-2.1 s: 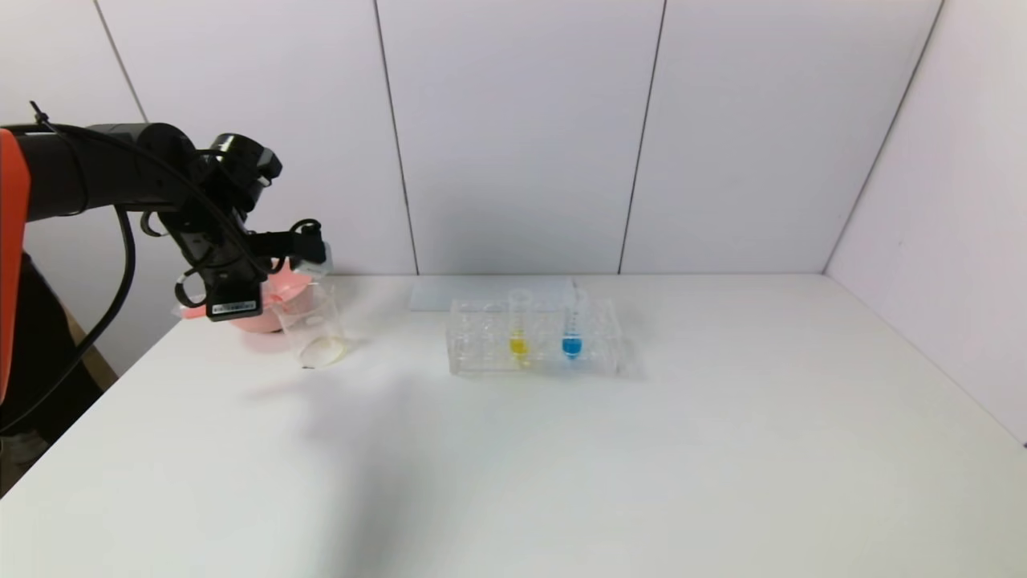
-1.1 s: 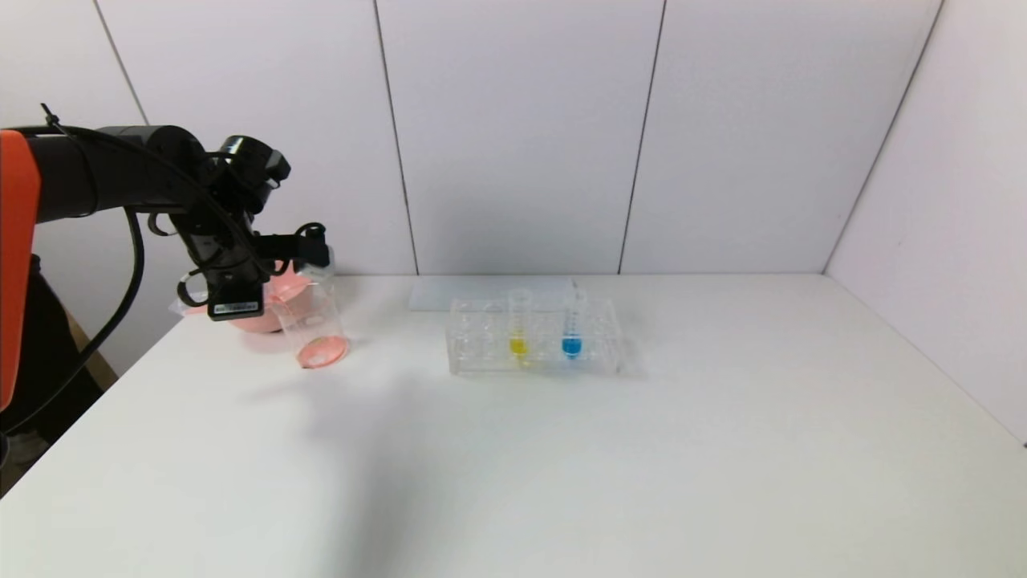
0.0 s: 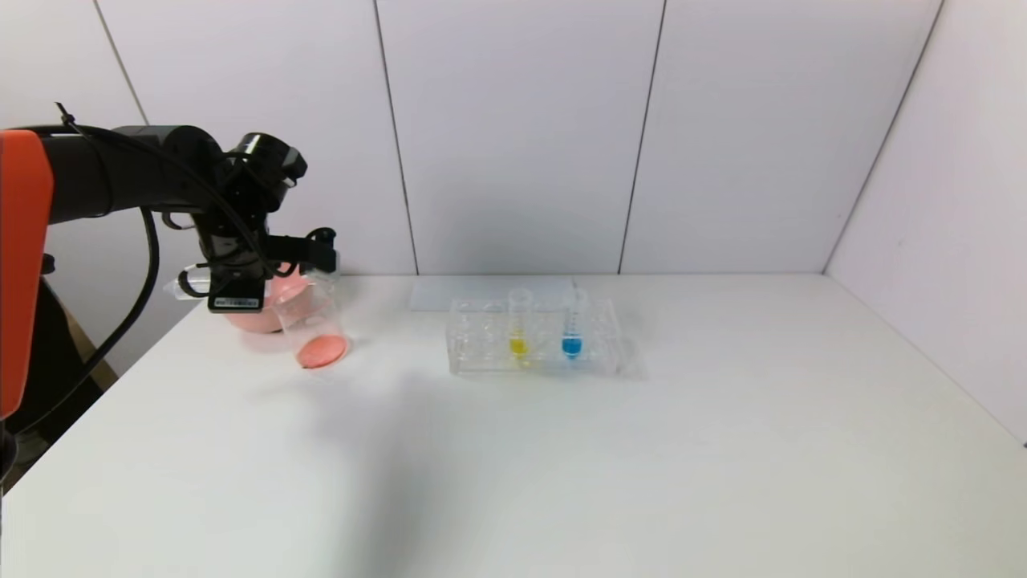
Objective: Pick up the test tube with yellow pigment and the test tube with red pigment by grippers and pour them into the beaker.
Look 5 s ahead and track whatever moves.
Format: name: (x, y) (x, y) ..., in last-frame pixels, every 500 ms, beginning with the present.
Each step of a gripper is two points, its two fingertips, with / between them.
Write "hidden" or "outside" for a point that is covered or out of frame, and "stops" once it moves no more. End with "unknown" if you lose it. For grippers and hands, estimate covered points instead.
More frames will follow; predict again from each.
test tube with red pigment: (228, 289) (228, 287) (225, 282) (233, 261) (258, 220) (262, 187) (252, 190) (256, 213) (265, 239) (264, 257) (245, 267)
robot's left gripper: (246, 282)/(245, 298) (248, 281)/(246, 297) (243, 276)/(243, 291) (250, 255)/(257, 269) (273, 191)/(288, 200) (264, 164)/(281, 168) (246, 179)/(263, 179) (245, 194)/(262, 192) (254, 227)/(270, 225) (253, 242)/(268, 240) (235, 253)/(250, 251)

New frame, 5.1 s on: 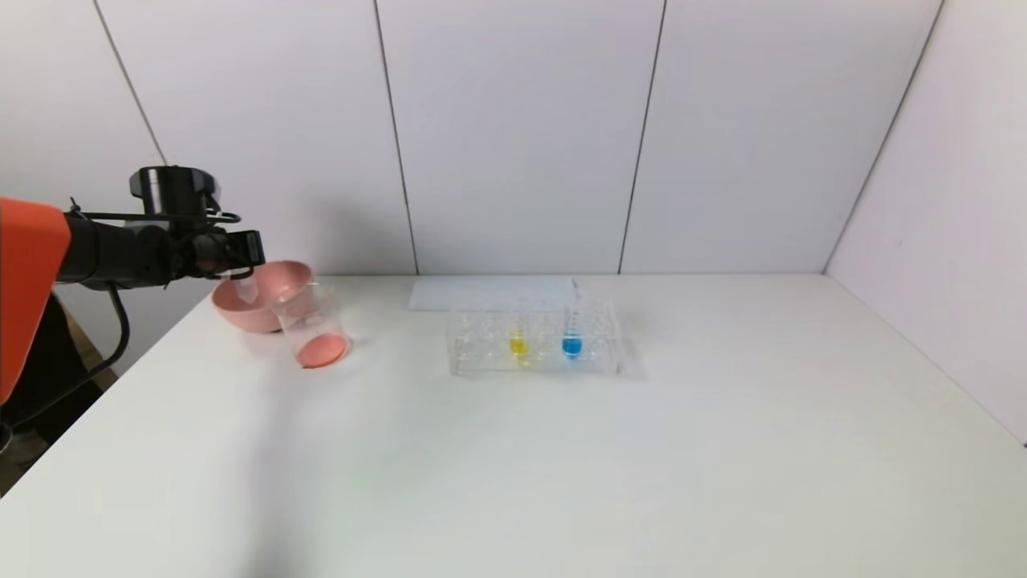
test tube with red pigment: (242, 268) (253, 280) (264, 292) (269, 297) (271, 297) (271, 297) (271, 297) hidden hidden hidden hidden
robot's left gripper: (234, 254)/(249, 251) (218, 255)/(257, 248) (201, 251)/(265, 241) (199, 240)/(267, 231) (223, 227)/(295, 220) (257, 217)/(332, 213) (301, 231)/(377, 233) (332, 258)/(408, 265) (363, 283)/(440, 297) (384, 302)/(460, 322) (416, 310)/(491, 332)

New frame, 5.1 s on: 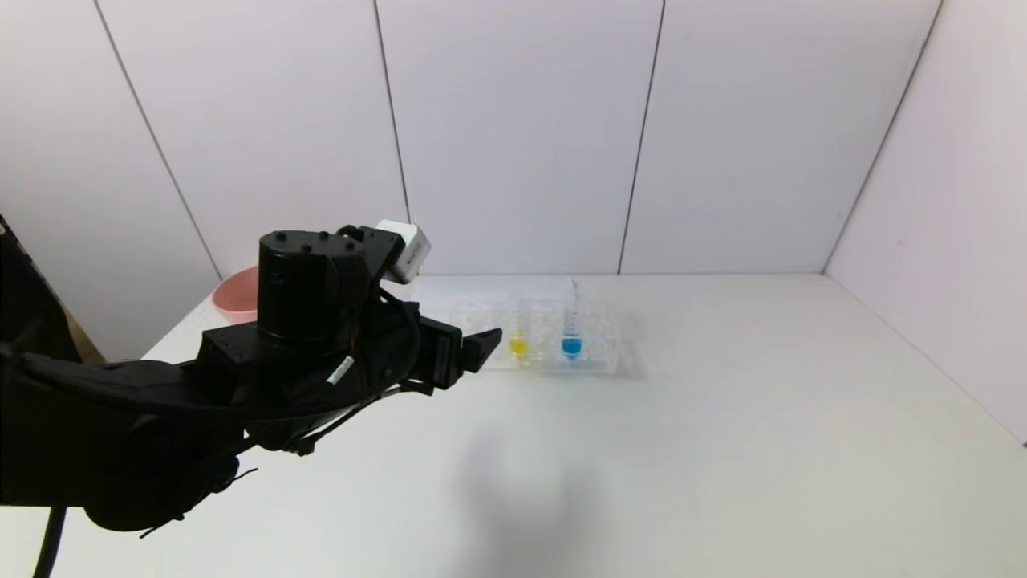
robot's left gripper: (421, 309)/(496, 331) (448, 317)/(520, 339) (474, 305)/(542, 324) (484, 302)/(549, 317) (483, 297)/(547, 309) (484, 298)/(548, 310) (489, 298)/(553, 309) (495, 303)/(558, 315) (496, 304)/(559, 316) (517, 309)/(542, 314) (523, 310)/(538, 313)

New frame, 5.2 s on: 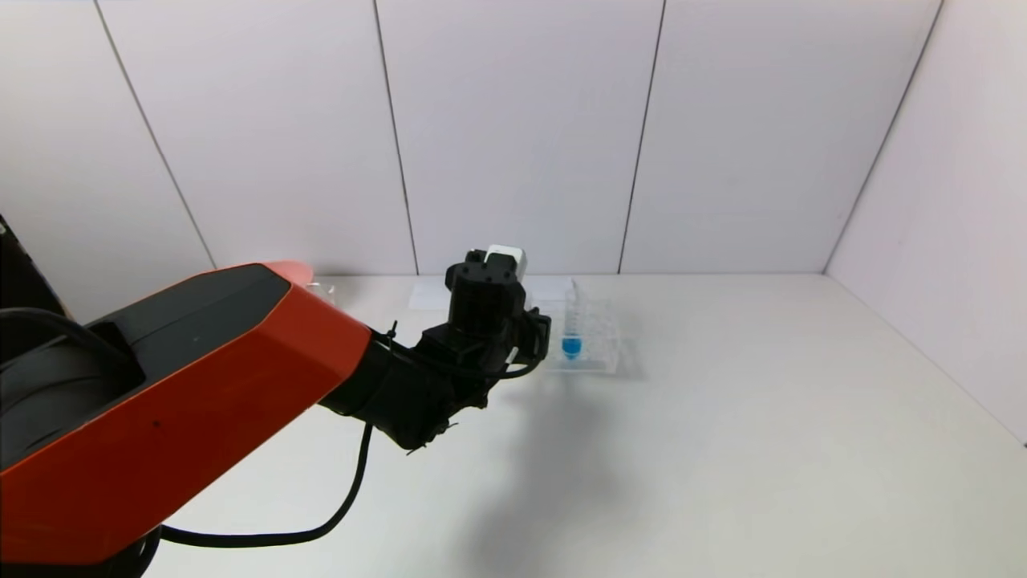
test tube with yellow pigment: hidden hidden hidden (517, 284) (513, 270) (499, 247) (467, 222) (436, 216) (405, 210) (372, 208) (337, 207)
robot's left gripper: (523, 308)/(537, 311) (521, 300)/(536, 303) (518, 281)/(534, 284) (515, 259)/(531, 262) (509, 243)/(526, 247) (493, 221)/(511, 225) (459, 196)/(477, 199) (424, 186)/(442, 189) (397, 186)/(415, 188) (366, 190)/(384, 192) (323, 192)/(341, 193)

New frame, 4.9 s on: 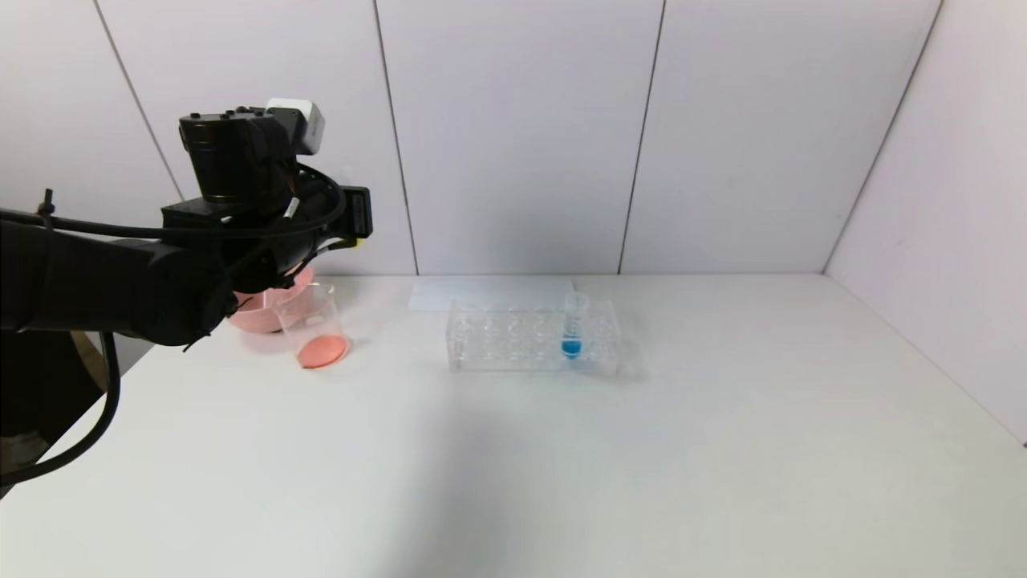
test tube with yellow pigment: (348, 207) (305, 208) (264, 210) (233, 218) (215, 224) (200, 229) (203, 234) (206, 237) (207, 232) (212, 240) (222, 253)
robot's left gripper: (335, 191)/(353, 192) (294, 189)/(312, 189) (247, 190)/(266, 190) (215, 203)/(234, 202) (189, 213)/(209, 212) (184, 211)/(204, 210) (192, 219)/(212, 218) (198, 219)/(217, 219) (196, 213)/(216, 214) (199, 222)/(219, 223) (215, 236)/(233, 236)

